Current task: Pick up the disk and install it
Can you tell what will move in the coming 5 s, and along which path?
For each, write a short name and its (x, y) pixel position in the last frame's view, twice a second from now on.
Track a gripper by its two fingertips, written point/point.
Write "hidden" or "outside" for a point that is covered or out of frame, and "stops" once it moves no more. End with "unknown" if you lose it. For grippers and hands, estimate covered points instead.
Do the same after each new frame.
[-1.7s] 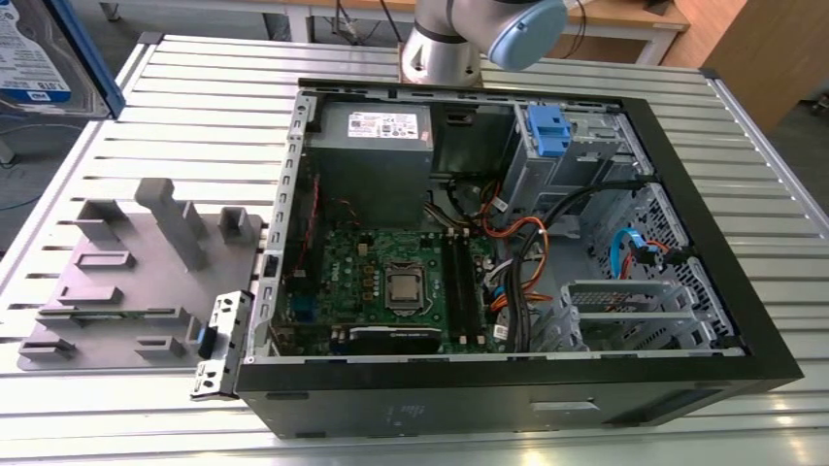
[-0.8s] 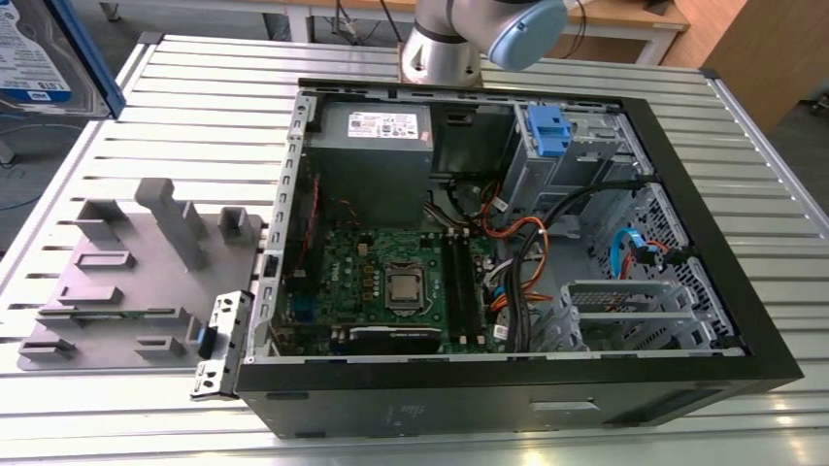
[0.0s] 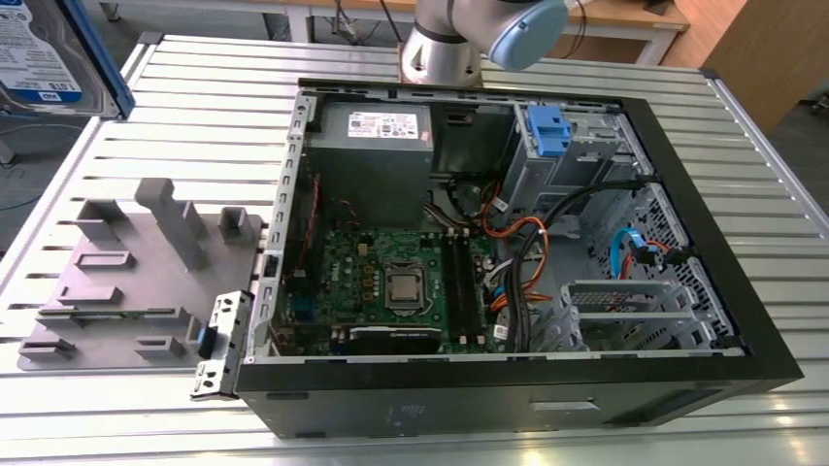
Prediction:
hard disk in blue caddy: (30, 36) (41, 37) (54, 38) (68, 38) (82, 38) (96, 39) (115, 40) (134, 41) (153, 42) (172, 42) (192, 43)

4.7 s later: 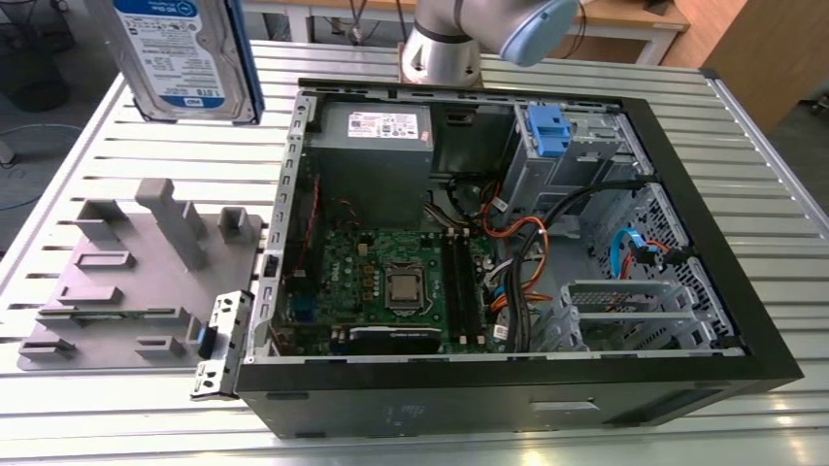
hard disk in blue caddy: (180, 43) (200, 43) (220, 44) (239, 45) (259, 45) (284, 47) (308, 48) (334, 49) (357, 50) (380, 52) (405, 53)
black robot gripper: outside outside outside outside outside outside (299, 4)/(302, 0) (328, 6)/(330, 0) (355, 9)/(356, 0) (382, 10)/(382, 1) (411, 12)/(410, 2)

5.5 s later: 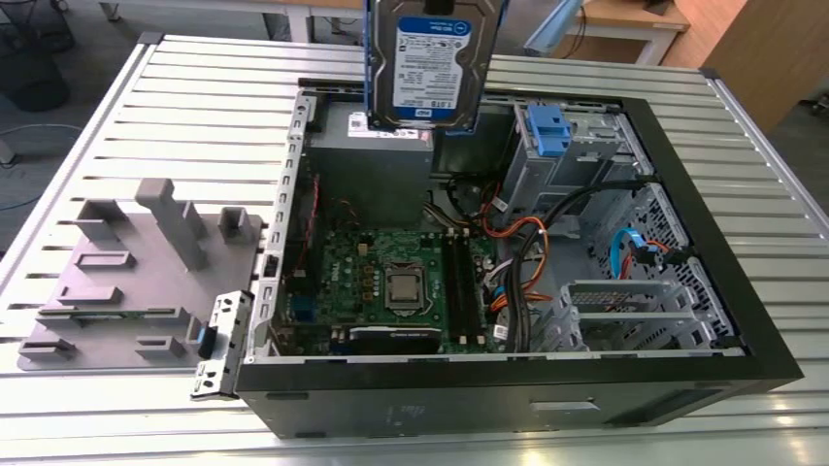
hard disk in blue caddy: (430, 54) (453, 56) (474, 57) (486, 59) (497, 60) (497, 60) (498, 61) (499, 64) (499, 67) (501, 72) (504, 78)
black robot gripper: (439, 14)/(438, 3) (465, 16)/(463, 4) (488, 17)/(486, 6) (502, 19)/(499, 7) (514, 21)/(510, 8) (514, 21)/(510, 8) (515, 23)/(511, 9) (516, 26)/(512, 12) (517, 29)/(513, 15) (519, 34)/(516, 20) (522, 40)/(518, 26)

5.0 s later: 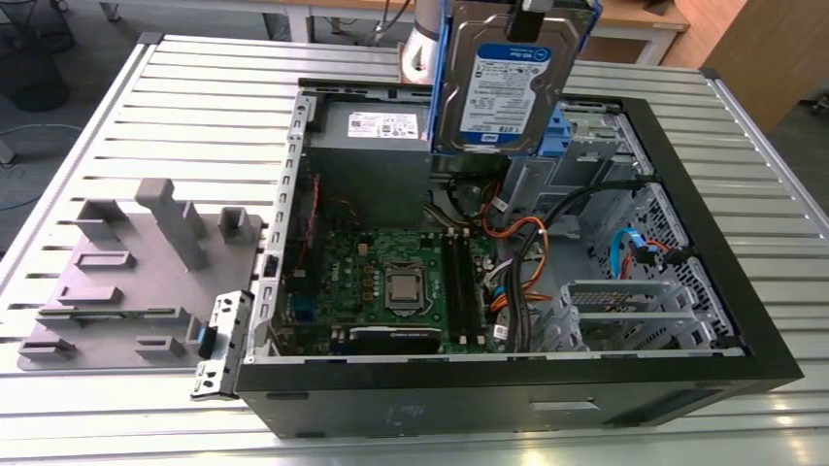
hard disk in blue caddy: (504, 78) (506, 86) (509, 95) (512, 105) (516, 116) (520, 129) (523, 141) (528, 157) (534, 173) (539, 194) (542, 204)
black robot gripper: (522, 40)/(518, 26) (525, 50)/(521, 35) (529, 60)/(525, 44) (534, 71)/(529, 55) (538, 83)/(533, 66) (543, 97)/(538, 80) (548, 111)/(543, 93) (554, 129)/(549, 110) (561, 148)/(556, 127) (568, 170)/(562, 148) (573, 181)/(566, 159)

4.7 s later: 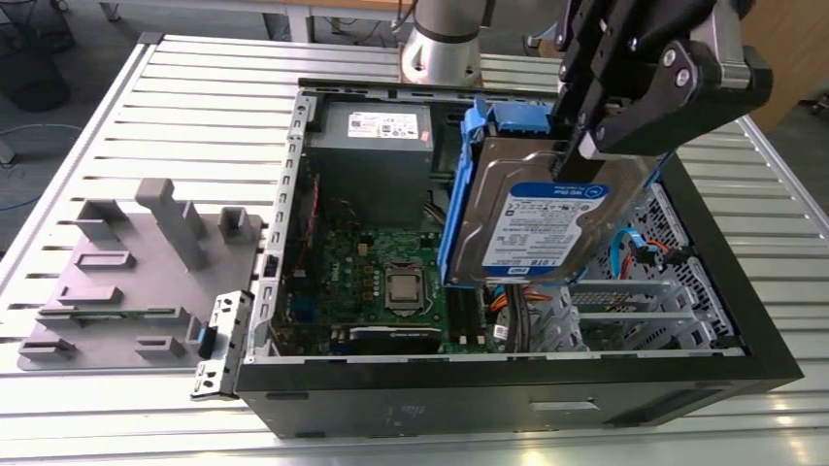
hard disk in blue caddy: (541, 202) (543, 205) (546, 207) (551, 207) (568, 208) (593, 208) (620, 209) (641, 211) (658, 213) (676, 216) (689, 218)
black robot gripper: (571, 179)/(565, 157) (574, 183)/(567, 161) (577, 185)/(571, 163) (583, 186)/(577, 164) (602, 187)/(595, 165) (632, 189)/(624, 167) (663, 192)/(654, 170) (687, 194)/(677, 172) (707, 196)/(697, 174) (727, 200)/(716, 178) (742, 204)/(730, 182)

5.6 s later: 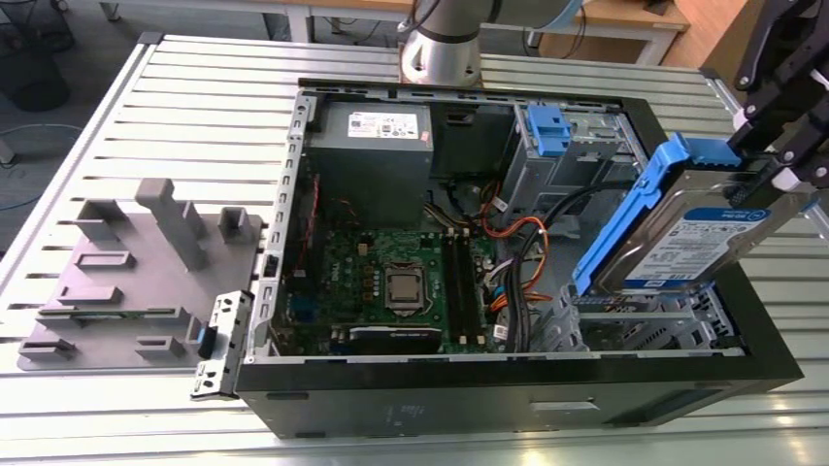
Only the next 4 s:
hard disk in blue caddy: (697, 220) (695, 220) (692, 221) (689, 226) (690, 230) (690, 234) (690, 237) stops
black robot gripper: (749, 206)/(737, 184) (746, 207)/(734, 185) (743, 208)/(731, 186) (740, 214)/(728, 192) (741, 217)/(729, 195) (741, 222)/(729, 200) (741, 225)/(729, 203) stops

